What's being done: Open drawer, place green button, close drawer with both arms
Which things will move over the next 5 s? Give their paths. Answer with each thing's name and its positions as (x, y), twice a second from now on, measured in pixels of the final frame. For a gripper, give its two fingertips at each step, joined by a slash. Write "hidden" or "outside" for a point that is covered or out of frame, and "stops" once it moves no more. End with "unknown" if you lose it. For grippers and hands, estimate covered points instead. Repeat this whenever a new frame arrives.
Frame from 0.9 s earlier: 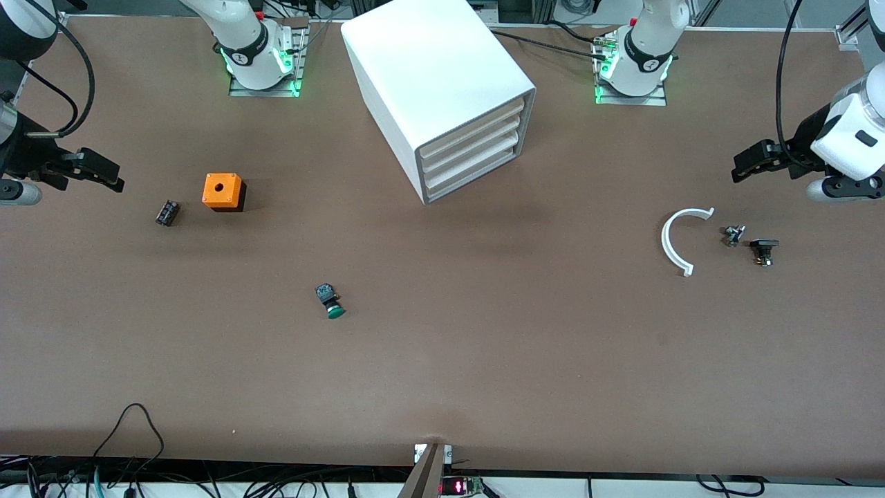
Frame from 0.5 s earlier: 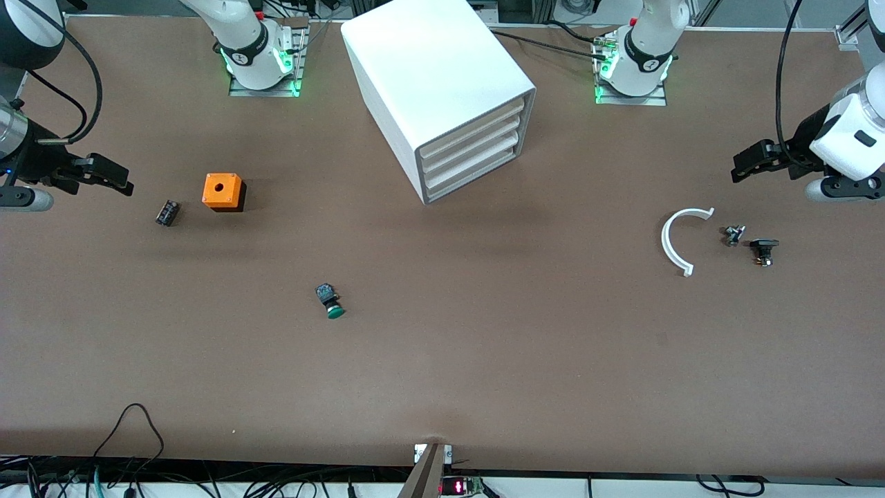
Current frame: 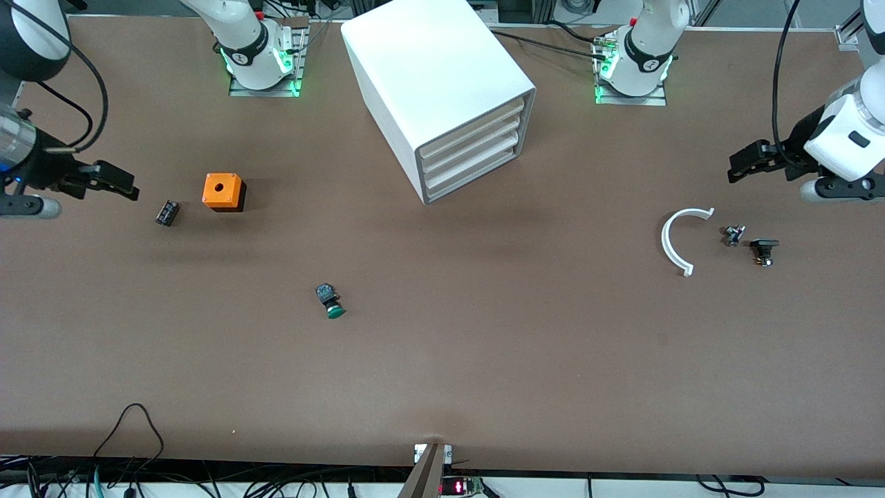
green push button: (329, 300) (329, 300) (329, 300) (329, 300) (329, 300) (329, 300) (329, 300) (330, 303) (354, 295) (416, 267) (470, 228)
white drawer: (451, 138) (451, 138) (451, 138) (451, 138) (451, 138) (451, 138) (485, 176) (495, 190) stops
robot's left gripper: (731, 177)/(785, 176) (714, 186)/(765, 187) (626, 206)/(664, 209) (531, 183)/(558, 187) (482, 157)/(505, 163) (467, 153)/(485, 157) (503, 196)/(512, 198) (530, 229)/(543, 232) (567, 246)/(592, 253) (669, 219)/(707, 233) (718, 172)/(771, 172)
robot's right gripper: (86, 195)/(135, 196) (148, 241)/(193, 240) (238, 271)/(278, 261) (279, 287)/(315, 271) (299, 297)/(333, 279) (306, 300)/(339, 282) (309, 302)/(340, 284) (319, 301)/(333, 293) (320, 313)/(335, 304) (392, 288)/(404, 273) (463, 237)/(464, 220)

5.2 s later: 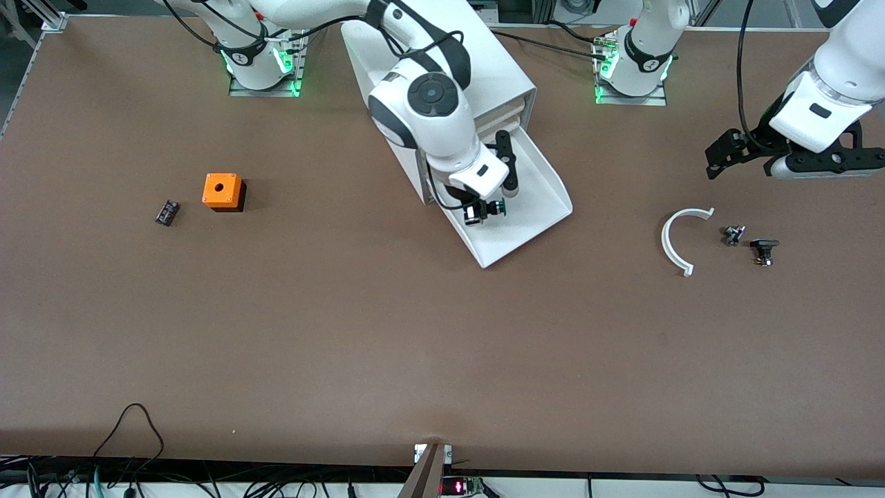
green push button: (491, 208) (492, 198) (491, 209) (491, 209) (491, 209) (486, 202) (478, 192) (470, 182) hidden hidden hidden
white drawer: (496, 194) (496, 194) (496, 194) (496, 194) (496, 194) (491, 188) (483, 178) (474, 168) (458, 148) (451, 139) (451, 138)
robot's left gripper: (711, 175)/(764, 172) (709, 176)/(761, 173) (709, 184)/(762, 181) (701, 196)/(751, 194) (658, 233)/(702, 229) (564, 261)/(598, 250) (523, 248)/(555, 235) (503, 236)/(534, 222) (469, 198)/(500, 186) (459, 184)/(492, 174) (507, 227)/(542, 220)
robot's right gripper: (477, 223)/(475, 206) (482, 211)/(478, 196) (486, 219)/(483, 197) (464, 237)/(473, 200) (352, 285)/(384, 249) (250, 256)/(301, 250) (107, 234)/(157, 247) (106, 206)/(157, 217) (77, 193)/(128, 202) (75, 174)/(127, 179) (74, 178)/(126, 181)

